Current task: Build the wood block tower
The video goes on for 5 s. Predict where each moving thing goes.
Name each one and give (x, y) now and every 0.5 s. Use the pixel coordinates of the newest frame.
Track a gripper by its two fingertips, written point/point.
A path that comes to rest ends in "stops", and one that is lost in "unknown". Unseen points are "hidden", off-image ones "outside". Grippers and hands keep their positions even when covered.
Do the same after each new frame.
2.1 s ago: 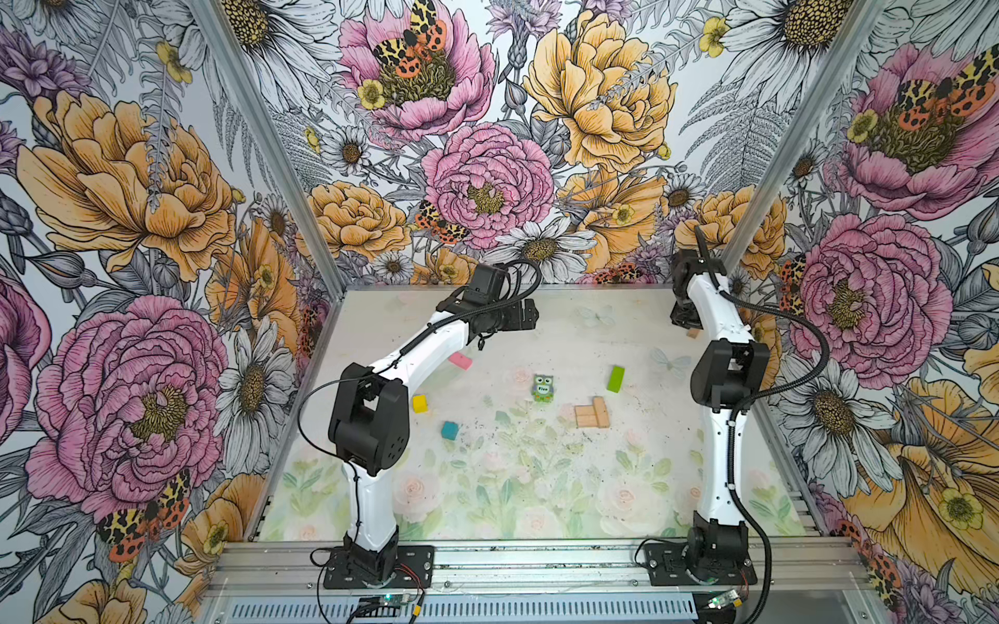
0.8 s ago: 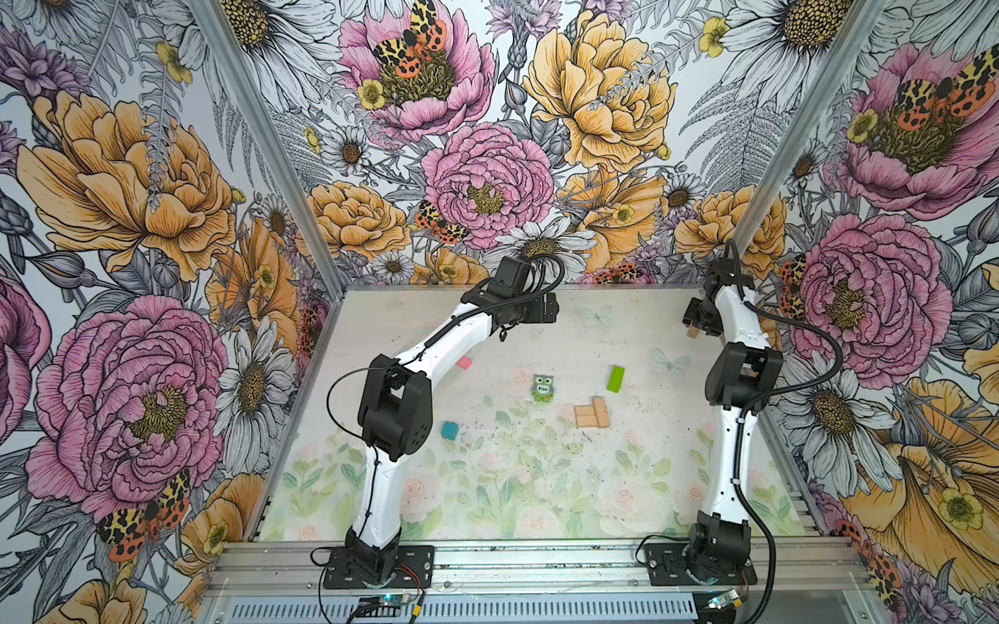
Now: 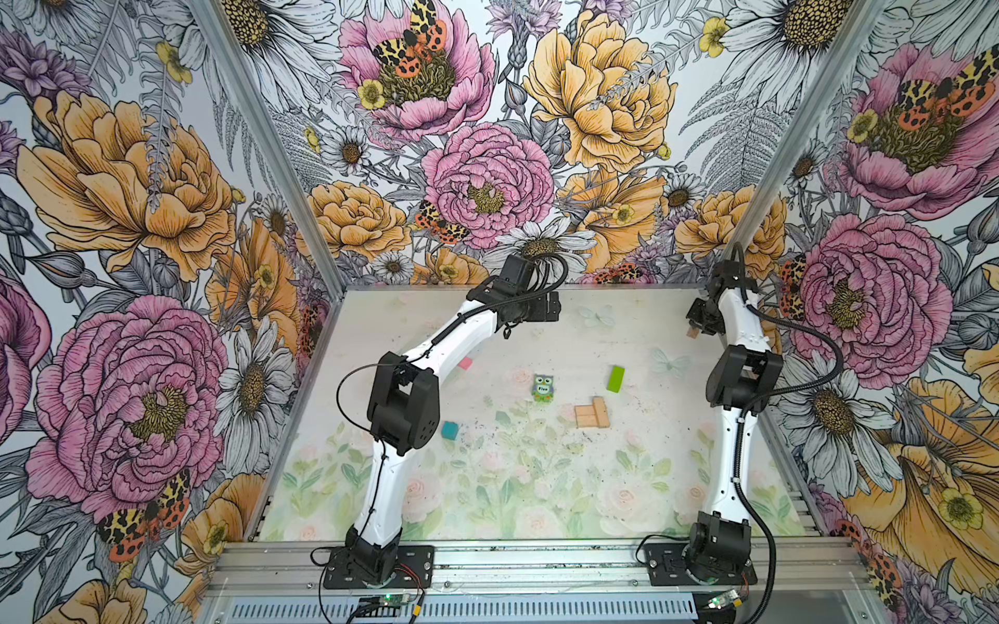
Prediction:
left gripper: (560, 307)/(557, 317) (556, 317)/(553, 326) (541, 322)/(538, 332) (526, 323)/(523, 334) (526, 316)/(523, 328) (517, 309)/(514, 322) stops
right gripper: (688, 324)/(706, 334) (687, 324)/(704, 334) (685, 331)/(700, 340) (679, 334)/(694, 344) (689, 316)/(706, 332) (689, 322)/(706, 337) (688, 325)/(704, 340) (687, 328)/(701, 343) (688, 331)/(701, 345) (694, 335)/(705, 346) (690, 344)/(702, 354)

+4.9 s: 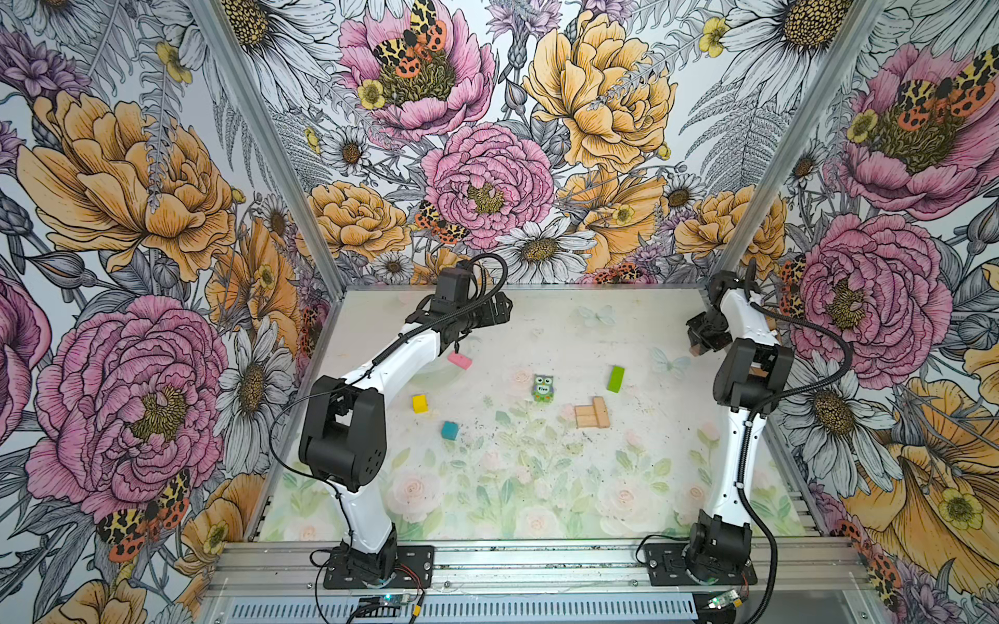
plain wood plank block: (701, 348) (689, 357) (671, 358) (641, 357) (608, 374) (600, 389) (592, 404) (590, 409) stops
left gripper: (512, 304)/(509, 318) (515, 309)/(510, 324) (524, 321)/(515, 337) (538, 352)/(524, 367) (543, 388)/(526, 402) (547, 400)/(529, 413) stops
right gripper: (693, 342)/(704, 353) (680, 351)/(693, 361) (663, 354)/(677, 363) (635, 354)/(648, 361) (602, 371)/(616, 375) (594, 388)/(608, 390) (586, 403)/(600, 405) (583, 408)/(597, 410) stops

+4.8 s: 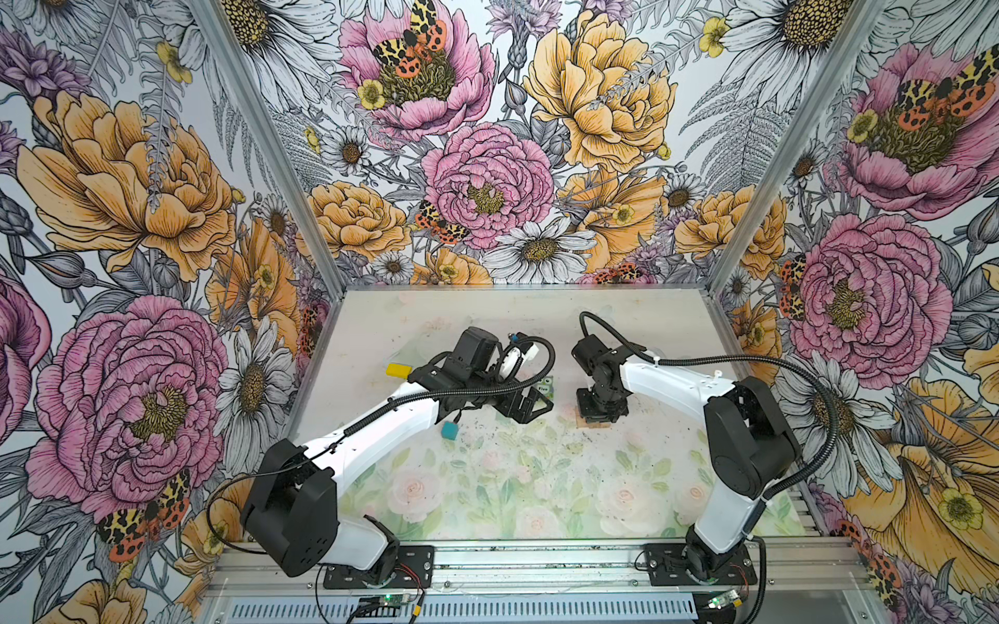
left gripper: (553, 404)/(534, 418) (553, 404)/(534, 417) (550, 400)/(531, 414) (546, 397)/(527, 411) (545, 392)/(526, 406) (543, 390)/(526, 404) (541, 388)/(524, 402) (539, 387)/(522, 400) (539, 387)/(521, 399) (527, 377)/(512, 391) (515, 367)/(503, 382)
right gripper: (581, 413)/(595, 415) (581, 413)/(596, 415) (580, 407)/(605, 409) (578, 402)/(613, 406) (581, 413)/(613, 415) (583, 413)/(610, 414) (583, 412)/(609, 412) (580, 410)/(609, 410) (578, 407)/(610, 409) (571, 382)/(602, 385) (564, 357)/(593, 360)

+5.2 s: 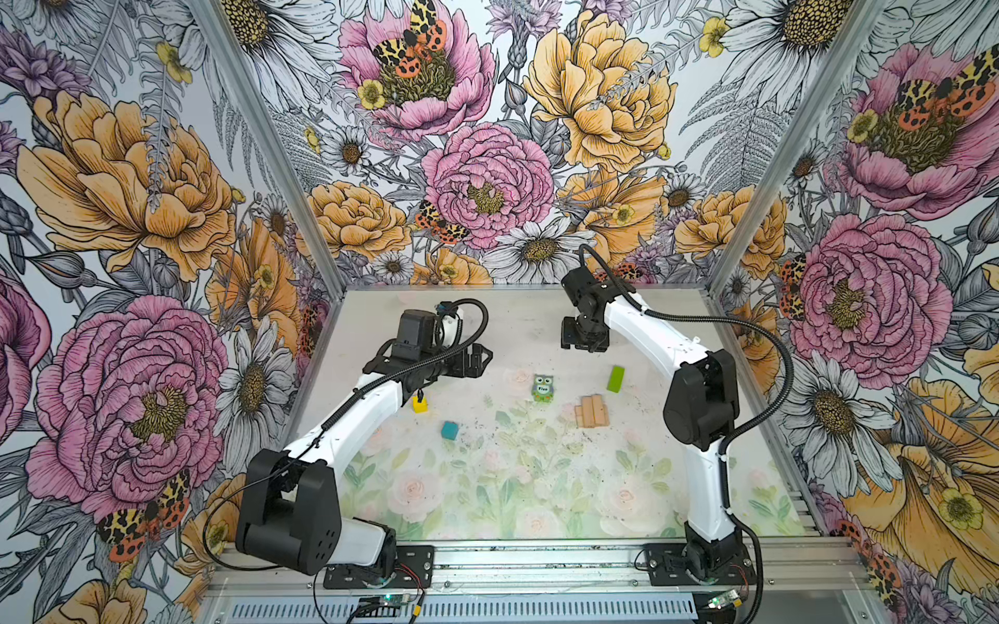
left gripper: (493, 354)/(482, 371) (495, 348)/(484, 365) (503, 345)/(492, 362) (510, 348)/(500, 365) (512, 349)/(501, 365) (514, 349)/(501, 365) (514, 348)/(501, 364) (514, 348)/(501, 363) (513, 344)/(501, 359) (509, 353)/(496, 368) (506, 356)/(493, 373)
right gripper: (565, 346)/(595, 351) (574, 359)/(595, 362) (592, 379)/(602, 381) (592, 384)/(601, 386) (592, 387)/(601, 388) (592, 389)/(601, 389) (592, 391)/(601, 391) (591, 391)/(602, 391) (586, 360)/(615, 365) (579, 406)/(612, 410) (578, 406)/(610, 410)

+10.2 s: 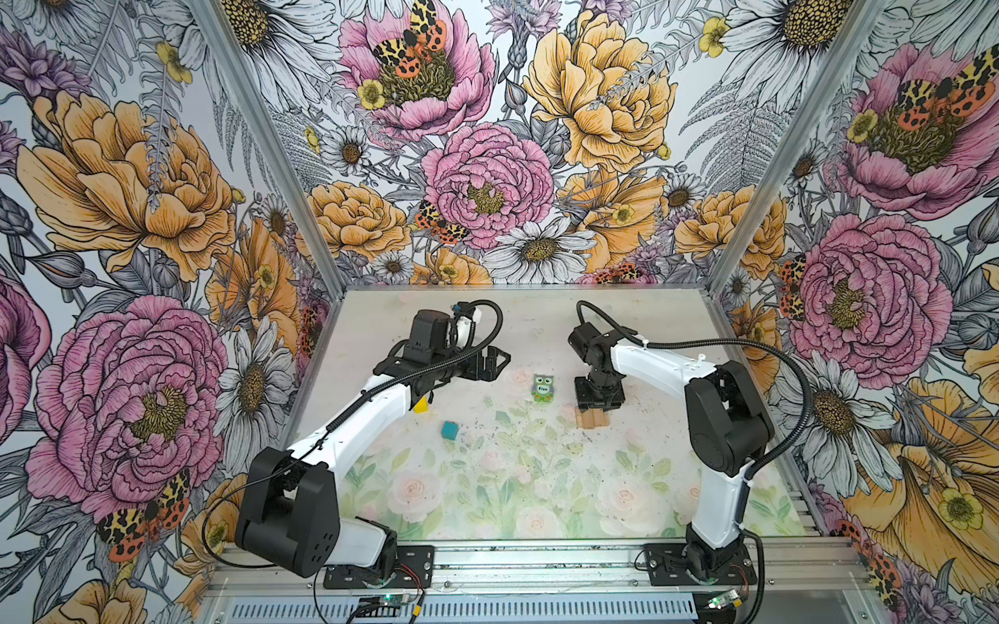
right gripper: (579, 407)/(607, 409) (583, 401)/(606, 402) (590, 392)/(603, 393) (595, 389)/(602, 389) (595, 391)/(602, 391) (595, 394)/(602, 394) (591, 386)/(602, 387) (588, 389)/(609, 392) (581, 400)/(613, 404) stops

